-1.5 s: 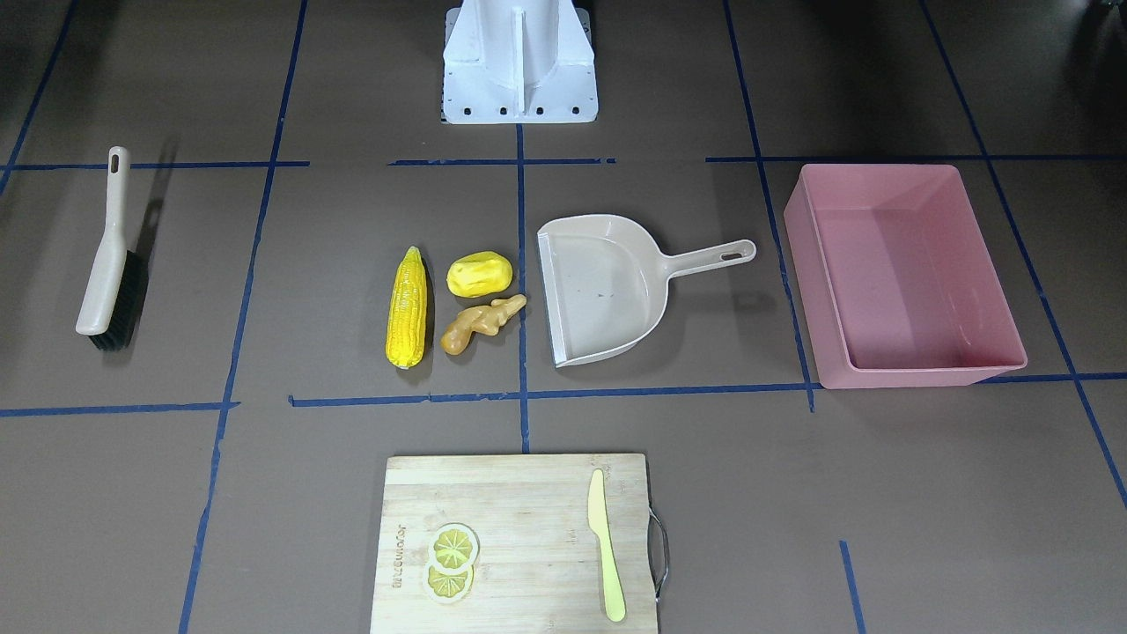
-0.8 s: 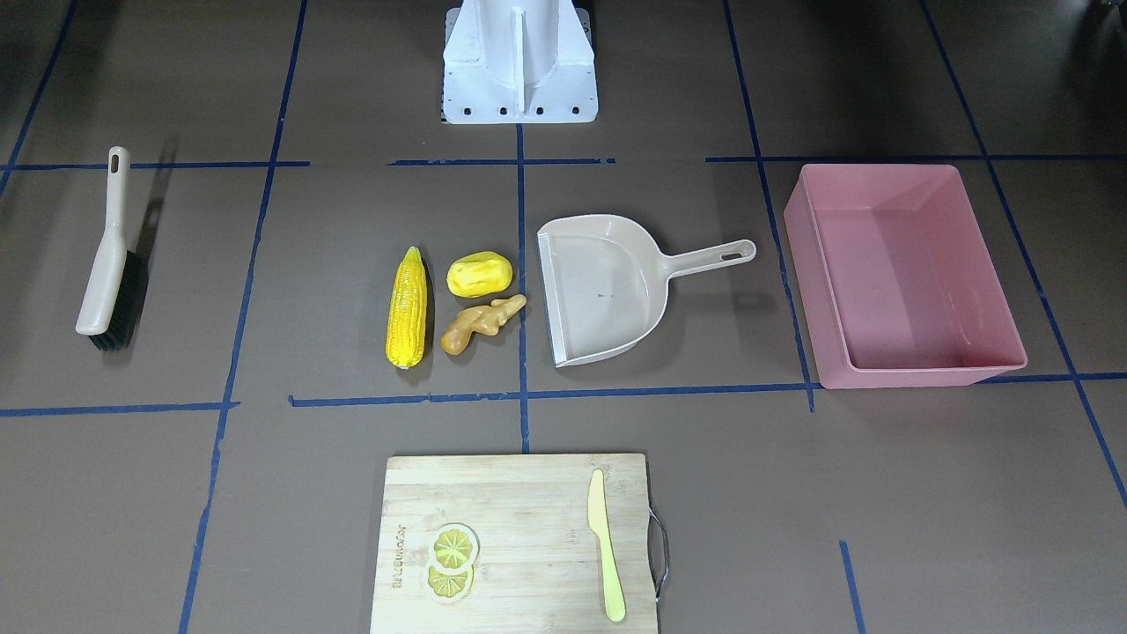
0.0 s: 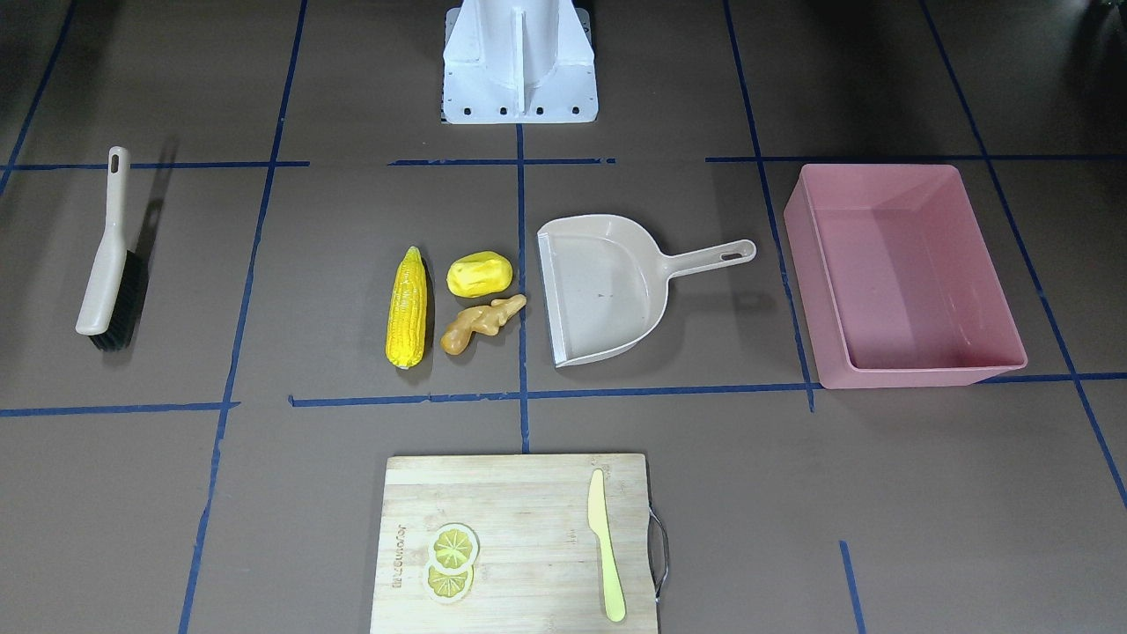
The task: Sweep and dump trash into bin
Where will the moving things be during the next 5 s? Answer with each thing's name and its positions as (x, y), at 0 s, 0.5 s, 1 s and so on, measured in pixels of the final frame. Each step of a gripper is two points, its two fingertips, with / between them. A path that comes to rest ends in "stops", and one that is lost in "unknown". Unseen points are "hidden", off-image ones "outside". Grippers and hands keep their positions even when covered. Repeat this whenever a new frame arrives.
robot's left gripper: outside outside outside/(1105, 237) (1103, 277)/(1028, 249) (1061, 273)/(987, 239) (1028, 271)/(957, 234) (1023, 269)/(952, 232) (1022, 269)/(951, 232) (1020, 269)/(949, 231) (1009, 272)/(939, 232) (907, 277)/(849, 225)
robot's right gripper: outside outside outside outside (26, 242)/outside (104, 229)/(43, 233) (146, 210)/(86, 213) (152, 206)/(97, 207) (144, 209)/(113, 210) (135, 209)/(119, 210) (138, 204)/(120, 204)

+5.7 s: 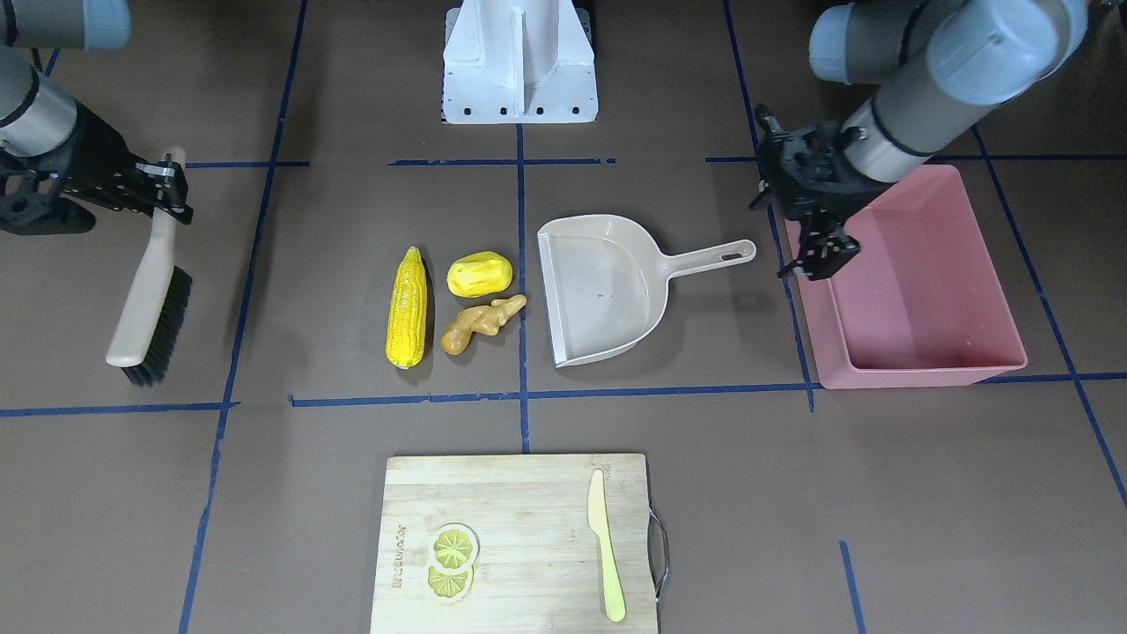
white hand brush with black bristles: (153, 285) (178, 285) (203, 285) (222, 285) (222, 285) (222, 285) (223, 284) (232, 281) (258, 273) (284, 266) (324, 275)
robot's left gripper: (784, 274)/(757, 212) (722, 293)/(704, 235) (709, 308)/(693, 252) (696, 298)/(682, 243) (700, 300)/(686, 247) (711, 302)/(696, 249) (714, 293)/(706, 268) (714, 284)/(708, 266) (718, 268)/(711, 249) (703, 268)/(697, 250) (688, 261)/(682, 243)
robot's right gripper: (195, 220)/(177, 221) (241, 220)/(222, 221) (254, 218)/(235, 219) (258, 217)/(239, 218) (259, 216)/(240, 217) (260, 216)/(241, 217) (261, 215)/(241, 216) (262, 213)/(243, 214) (278, 208)/(259, 209) (305, 205)/(287, 206) (333, 216)/(316, 217)

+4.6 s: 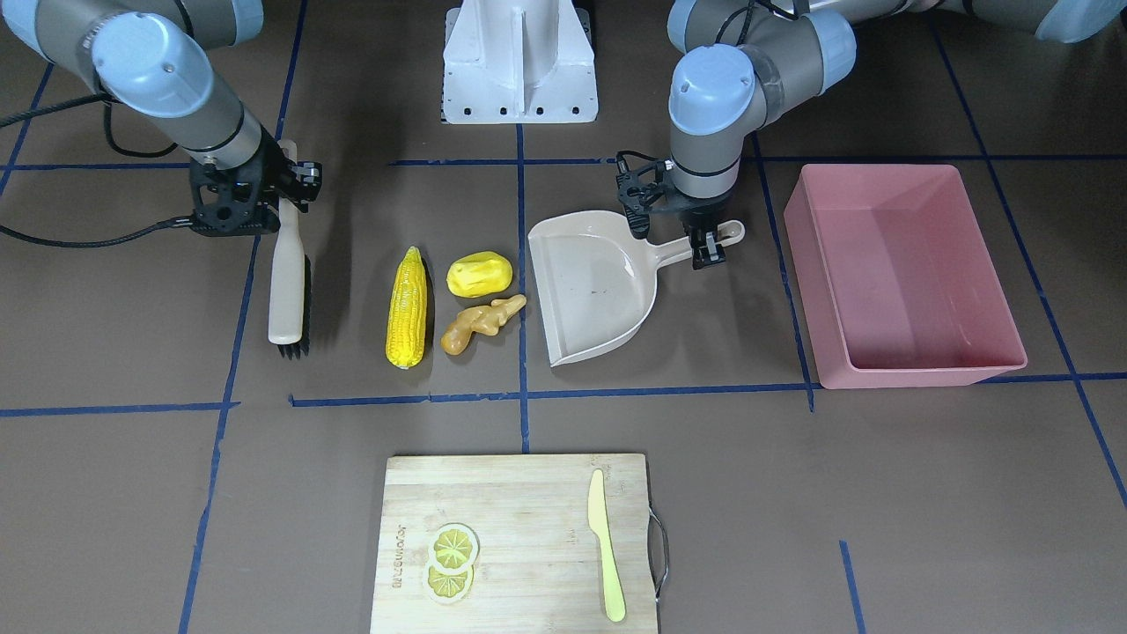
white hand brush with black bristles: (289, 264) (331, 277) (391, 273) (452, 266) (494, 259) (486, 255) (418, 260) (350, 265) (259, 275) (168, 277) (77, 278)
white dustpan: (604, 282) (593, 277) (585, 279) (578, 282) (572, 285) (563, 284) (547, 273) (534, 262) (648, 242) (828, 215) (1008, 187)
yellow corn cob: (407, 310) (407, 310) (449, 305) (497, 299) (533, 295) (541, 291) (528, 280) (518, 269) (636, 252) (823, 223) (1009, 194)
yellow lemon-like toy food: (479, 275) (479, 275) (503, 263) (529, 251) (547, 245) (544, 245) (530, 231) (518, 217) (622, 191) (790, 161) (958, 131)
tan ginger root: (481, 322) (481, 322) (520, 309) (564, 294) (589, 287) (582, 286) (572, 276) (564, 265) (681, 244) (859, 209) (1036, 175)
robot's left gripper: (699, 267)/(694, 249) (687, 261)/(681, 243) (684, 259)/(679, 241) (680, 261)/(674, 244) (666, 277)/(660, 260) (656, 281)/(650, 264) (637, 272)/(631, 255) (638, 259)/(631, 240) (741, 229)/(729, 207) (927, 183)/(910, 162) (1070, 147)/(1048, 130)
robot's right gripper: (309, 206)/(291, 207) (342, 219)/(325, 220) (400, 229)/(383, 230) (464, 218)/(447, 220) (502, 195)/(485, 197) (503, 192)/(486, 195) (461, 191)/(443, 194) (383, 196)/(363, 198) (300, 217)/(280, 218) (198, 220)/(177, 223) (126, 211)/(105, 214)

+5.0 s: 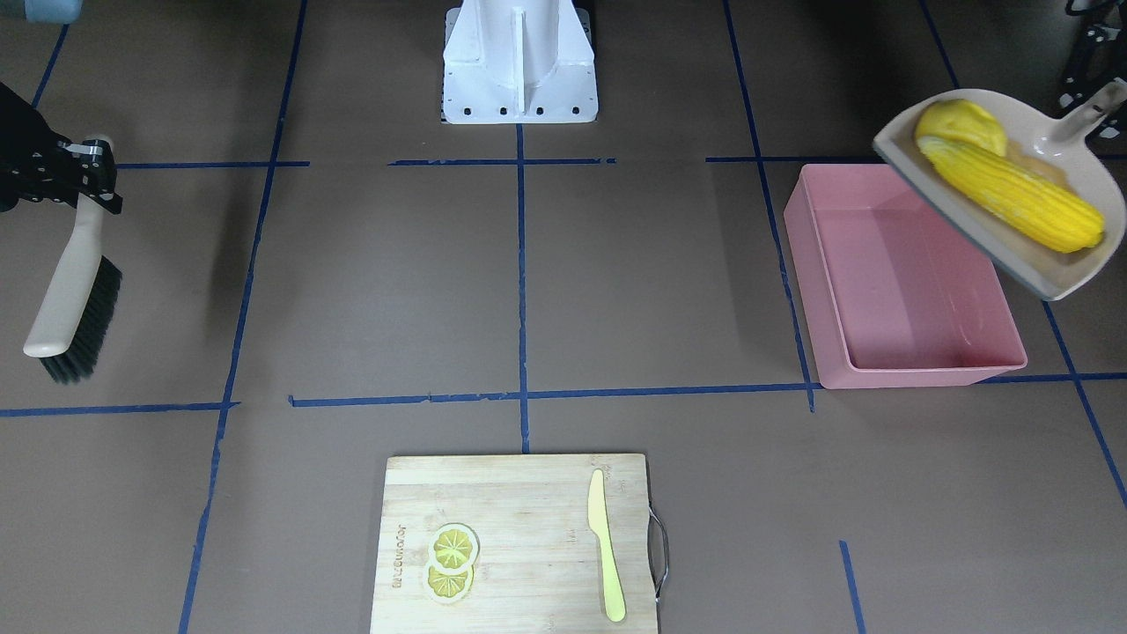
white hand brush with black bristles: (76, 278) (62, 275) (48, 271) (41, 268) (43, 264) (45, 262) (50, 260) (59, 259) (72, 260) (86, 263) (97, 264)
white dustpan: (1011, 187) (1032, 208) (1053, 229) (1059, 235) (1050, 226) (1043, 223) (1039, 224) (1037, 225) (1035, 227) (1032, 228) (1022, 230)
yellow corn cob: (1012, 194) (1030, 218) (1048, 242) (1009, 272) (915, 308) (869, 328) stops
yellow lemon-like toy food: (961, 130) (982, 161) (1002, 192) (985, 213) (930, 223) (870, 238) (832, 251) stops
tan ginger root: (1039, 174) (1061, 191) (1084, 208) (1061, 219) (993, 225) (919, 263) (878, 304) (883, 313) stops
robot's left gripper: (1071, 147)/(1049, 129) outside/(1116, 128) outside outside outside outside outside stops
robot's right gripper: (126, 211)/(105, 213) (105, 208)/(84, 210) (92, 205)/(71, 206) (81, 208)/(61, 209) (71, 206)/(52, 206) (81, 202)/(64, 201) (81, 202)/(64, 201) (88, 201)/(70, 200) (101, 197)/(84, 197) (110, 196)/(78, 195) (119, 199)/(58, 199)

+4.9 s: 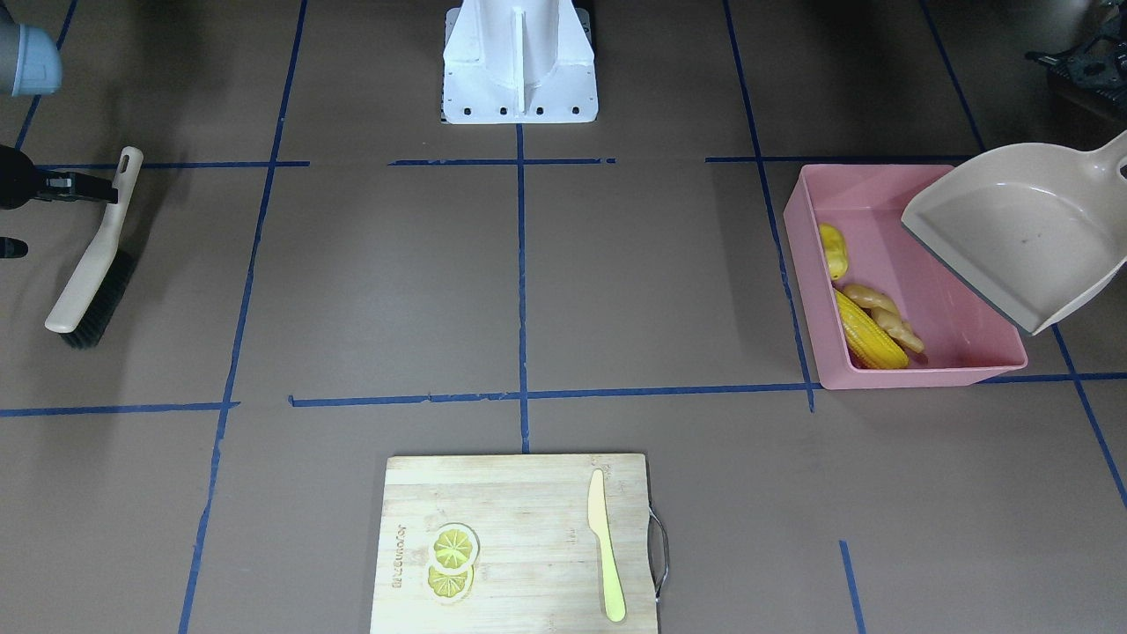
white dustpan: (1030, 229) (1000, 233) (926, 239) (765, 247) (678, 258) (631, 271) (627, 276) (624, 279) stops
robot's left gripper: outside outside (1051, 177)/(1026, 162) (882, 212)/(868, 192) (766, 259)/(760, 238) (726, 279)/(724, 259) (720, 283)/(717, 263) (711, 281)/(707, 260) (710, 287)/(702, 245) (724, 287)/(701, 235) (875, 278)/(807, 236)
robot's right gripper: (119, 197)/(59, 196) (102, 222)/(34, 224) (13, 249)/outside outside outside stops

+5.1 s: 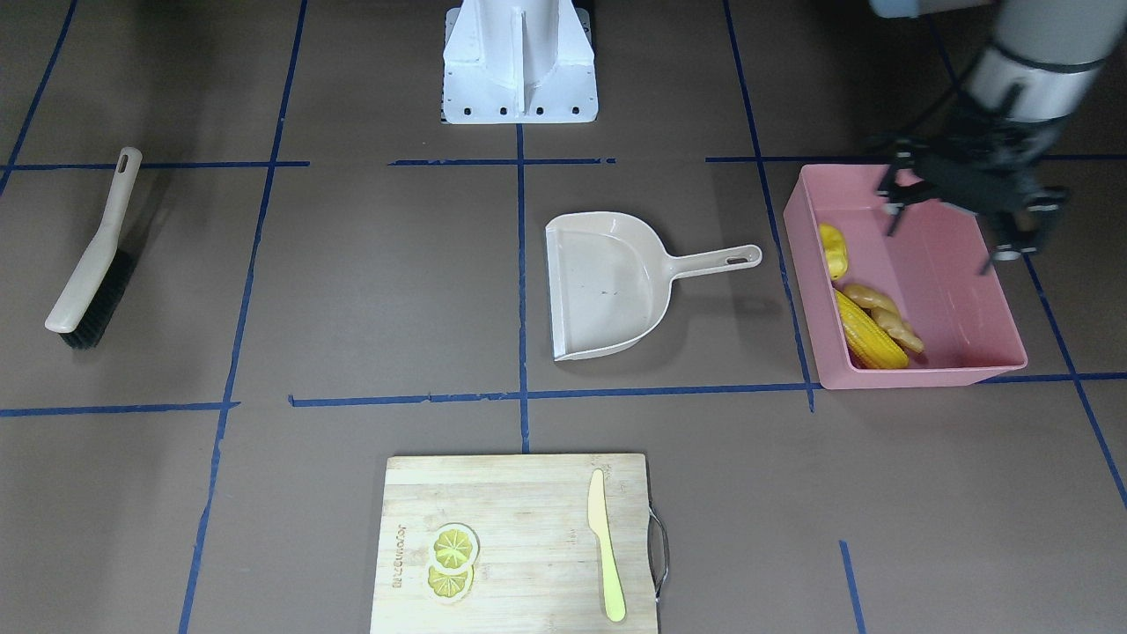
robot's left gripper: (963, 273)/(882, 236) (1113, 255)/(1018, 233) outside/(1099, 231) outside outside outside outside outside stops
robot's right gripper: outside (0, 259)/outside (1, 257)/outside (1, 255)/outside (1, 254)/outside (0, 256)/outside outside outside outside outside outside

